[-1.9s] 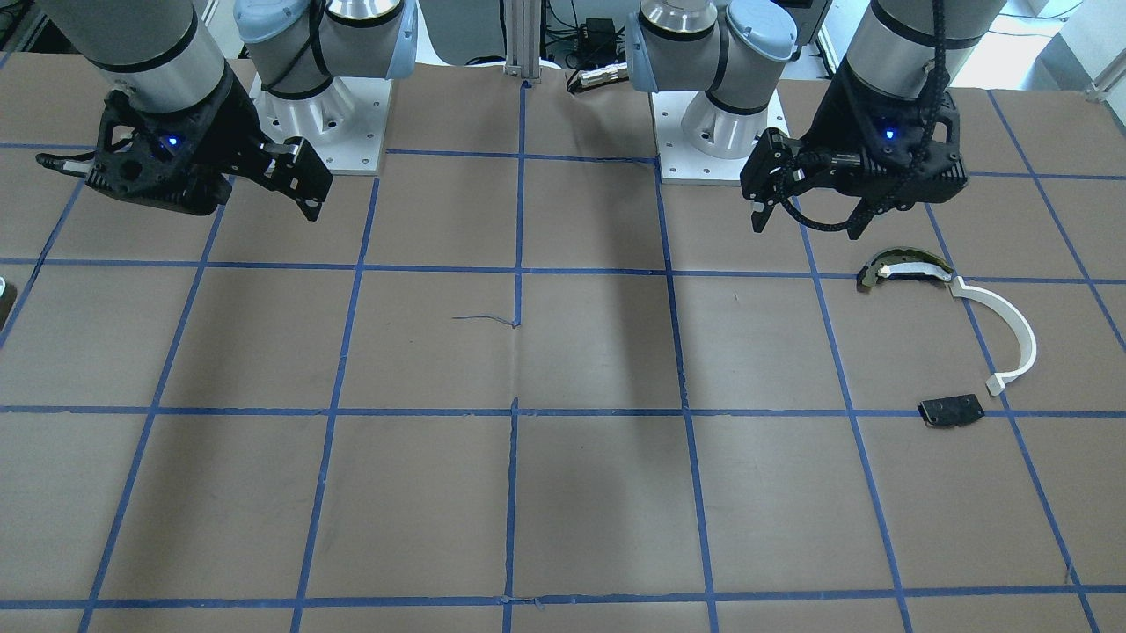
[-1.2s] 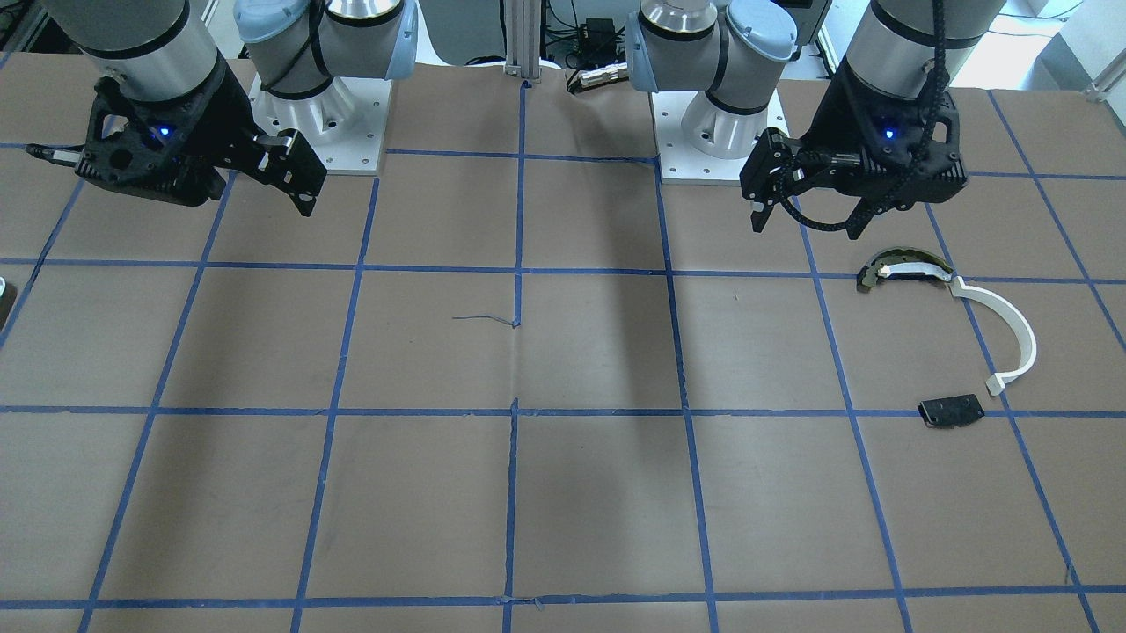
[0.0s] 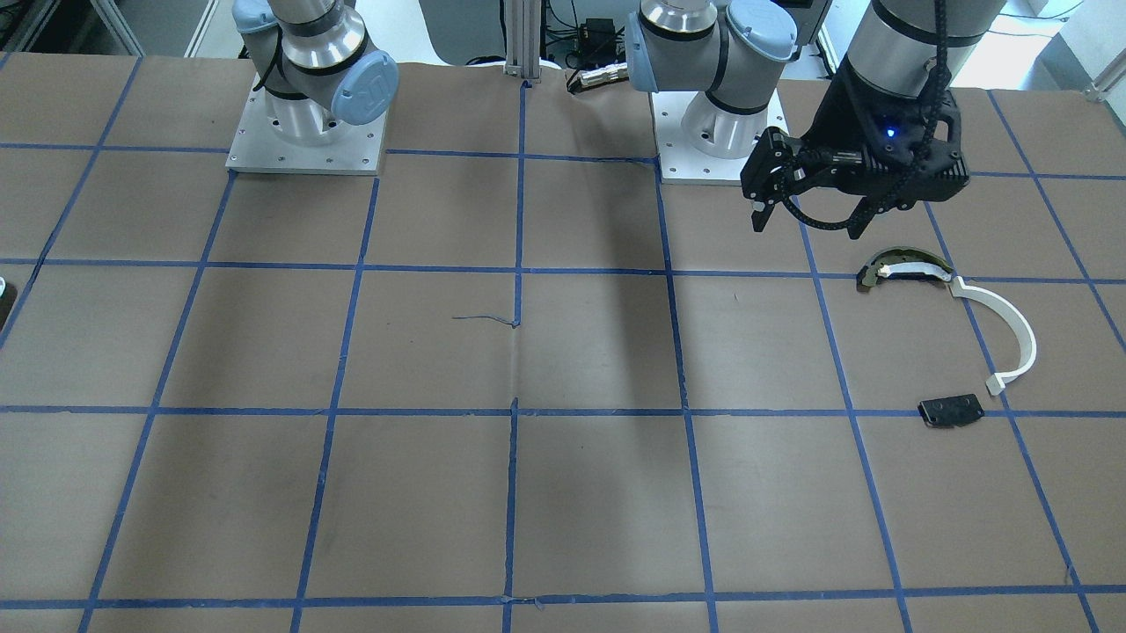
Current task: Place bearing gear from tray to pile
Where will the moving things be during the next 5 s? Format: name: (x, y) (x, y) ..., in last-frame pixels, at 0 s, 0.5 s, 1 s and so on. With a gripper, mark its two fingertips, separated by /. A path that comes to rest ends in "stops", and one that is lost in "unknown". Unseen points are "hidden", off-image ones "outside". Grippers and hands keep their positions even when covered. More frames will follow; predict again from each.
robot's right gripper: outside outside outside outside outside outside outside outside outside (146, 311)/(129, 326) (377, 342)/(358, 351)

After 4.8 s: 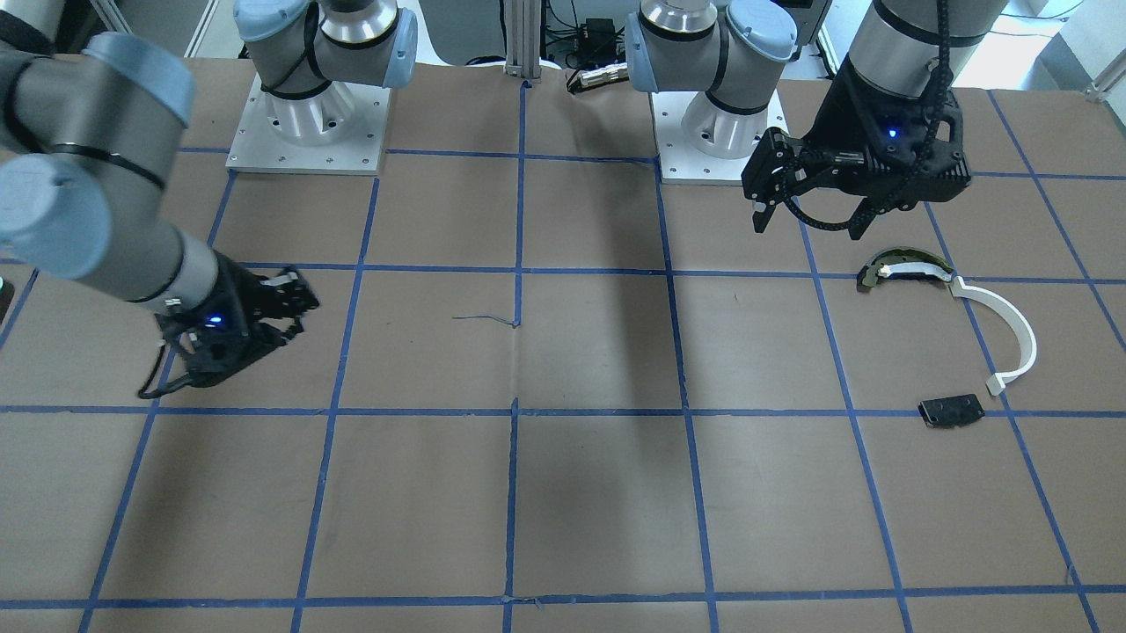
robot's left gripper: (846, 234)/(760, 228) (848, 235)/(761, 228) (848, 235)/(762, 228) (843, 235)/(757, 228) (761, 269)/(682, 260) (630, 326)/(562, 322) (576, 354)/(514, 356) (566, 365)/(509, 368) (557, 374)/(512, 375) (560, 378)/(515, 378) (547, 380)/(530, 380)
robot's right gripper: (296, 325)/(278, 336) (484, 366)/(465, 371) (553, 361)/(535, 363) (561, 353)/(522, 356) (448, 364)/(381, 362) (115, 346)/(41, 333) outside outside outside outside outside

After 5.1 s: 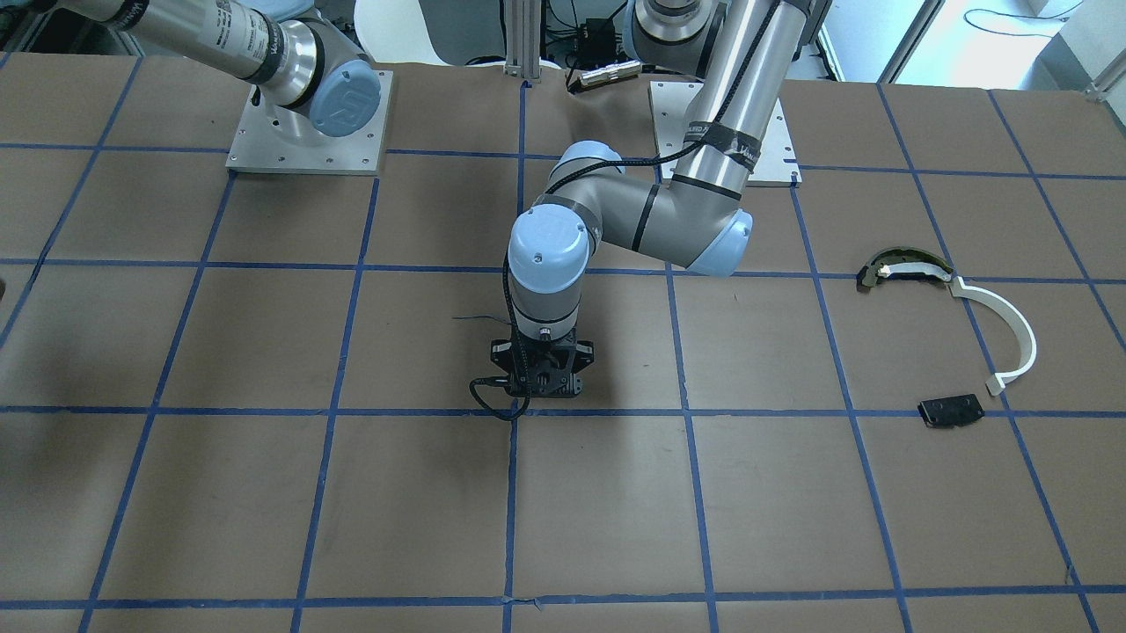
robot's left gripper: (548, 381)/(533, 381) (627, 385)/(611, 385) (827, 357)/(810, 354) (922, 351)/(907, 347) (921, 356)/(906, 351) (951, 359)/(907, 346) (916, 364)/(855, 353) (834, 360)/(772, 355) (677, 351)/(615, 355) (597, 353)/(541, 358) (583, 345)/(529, 349)
robot's right gripper: outside outside outside (103, 408)/(88, 399) (379, 391)/(365, 381) (525, 359)/(511, 351) (569, 345)/(550, 335) (498, 375)/(442, 349) (277, 304)/(203, 283) (249, 232)/(171, 213) (278, 223)/(199, 207)

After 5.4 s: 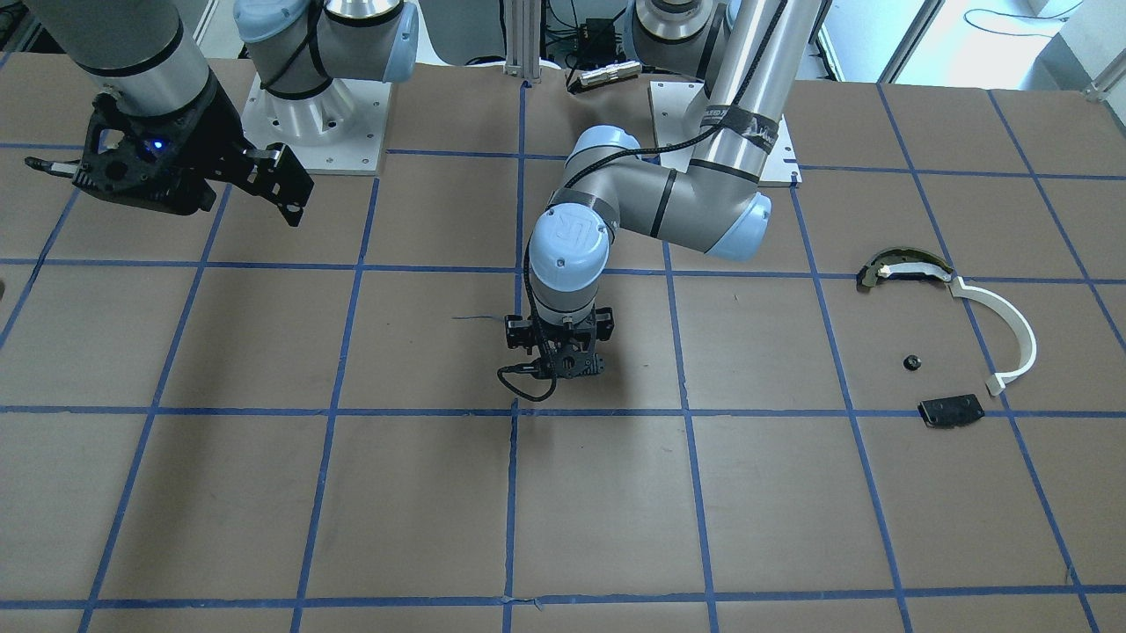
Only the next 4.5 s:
robot's left gripper: (582, 345)/(531, 349) (578, 346)/(535, 350) (577, 356)/(561, 357) (734, 360)/(718, 360) (899, 349)/(884, 347) (901, 366)/(886, 364) (898, 366)/(884, 364) (900, 364)/(885, 362) (921, 363)/(874, 356) (907, 347)/(841, 343)
robot's right gripper: (295, 218)/(215, 204) (298, 216)/(219, 201) (296, 208)/(215, 193) (295, 202)/(214, 188) stops

